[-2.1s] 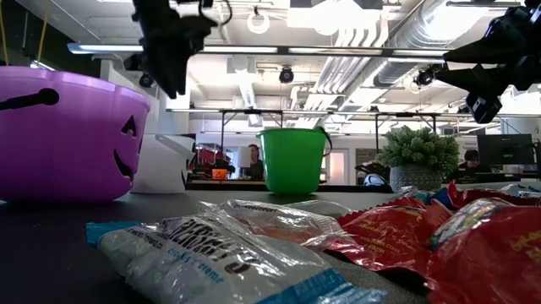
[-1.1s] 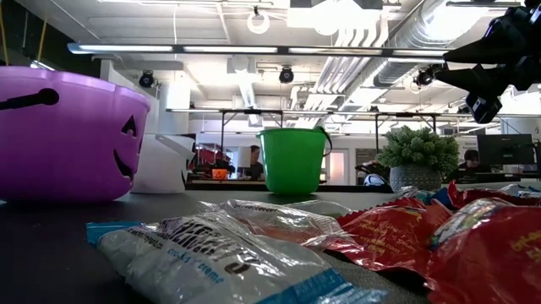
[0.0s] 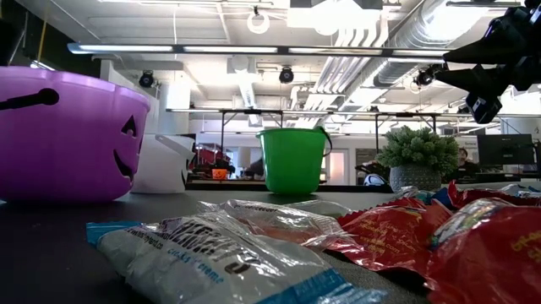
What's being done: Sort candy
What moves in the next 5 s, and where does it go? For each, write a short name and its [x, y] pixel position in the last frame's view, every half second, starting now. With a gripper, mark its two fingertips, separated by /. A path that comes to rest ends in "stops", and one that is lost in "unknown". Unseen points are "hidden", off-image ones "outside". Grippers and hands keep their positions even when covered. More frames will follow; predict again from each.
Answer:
red candy packet: hidden hidden hidden hidden hidden hidden hidden hidden hidden [158, 35] [163, 83]
left gripper: outside outside outside outside outside outside outside outside outside [151, 37]/[156, 35] [157, 84]/[162, 83]

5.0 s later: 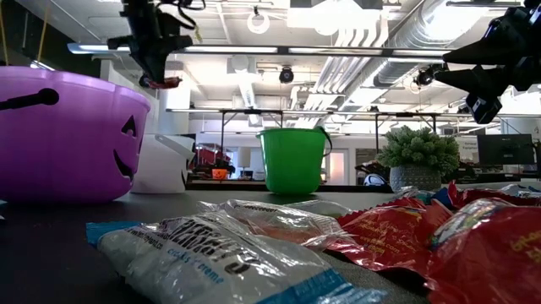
white and blue Hershey's packet: hidden hidden hidden hidden hidden hidden hidden [2, 217] [2, 213] [11, 211] [25, 212]
left gripper: [157, 84]/[162, 83] [157, 93]/[164, 93] [167, 75]/[174, 72] [151, 53]/[158, 45] [138, 40]/[145, 30] outside outside outside outside outside outside

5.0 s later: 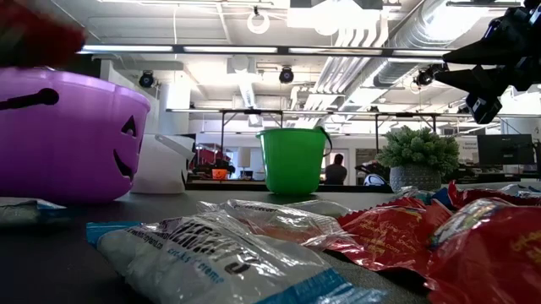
red candy packet: [34, 38] [91, 45] [149, 52] [169, 70] [167, 85] hidden hidden hidden hidden hidden hidden
left gripper: outside outside [168, 56]/[174, 53] [166, 70]/[171, 68] [164, 86]/[170, 84] [166, 85]/[172, 81] [170, 76]/[176, 72] [174, 68]/[180, 63] [144, 49]/[153, 41] [105, 26]/[118, 17] [0, 118]/[0, 112]

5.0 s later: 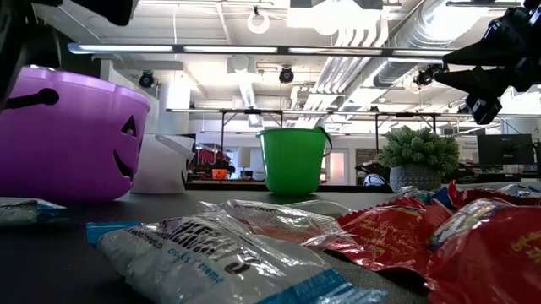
white and blue Hershey's packet: [25, 212] [25, 212] [25, 215] [27, 217] [29, 215] [52, 119] hidden hidden [157, 27] [215, 53] [259, 77]
left gripper: [0, 118]/[0, 112] [4, 181]/[38, 179] [12, 210]/[39, 203] [8, 231]/[32, 216] [10, 231]/[25, 220] [78, 128]/[93, 121] outside outside [168, 28]/[173, 25] [222, 52]/[227, 49] [262, 76]/[267, 73]

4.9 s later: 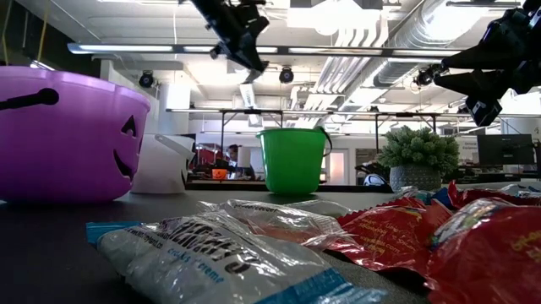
white and blue Hershey's packet: [254, 73] [277, 92] [287, 111] hidden hidden hidden hidden hidden hidden hidden hidden
left gripper: [258, 73]/[263, 70] [279, 89]/[285, 86] [272, 93]/[281, 86] [211, 79]/[219, 71] [144, 58]/[150, 51] outside outside outside outside outside [8, 63]/[24, 55]

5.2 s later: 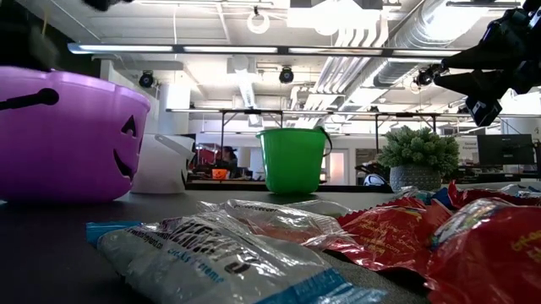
white and blue Hershey's packet: [21, 49] [197, 49] [302, 68] [300, 103] [299, 113] [306, 118] hidden hidden hidden hidden hidden
left gripper: [8, 63]/[24, 55] [197, 54]/[210, 51] [307, 69]/[317, 69] [302, 106]/[307, 105] [301, 114]/[307, 113] [301, 114]/[308, 112] [275, 118]/[282, 113] [261, 98]/[269, 93] [254, 83]/[267, 72] outside outside

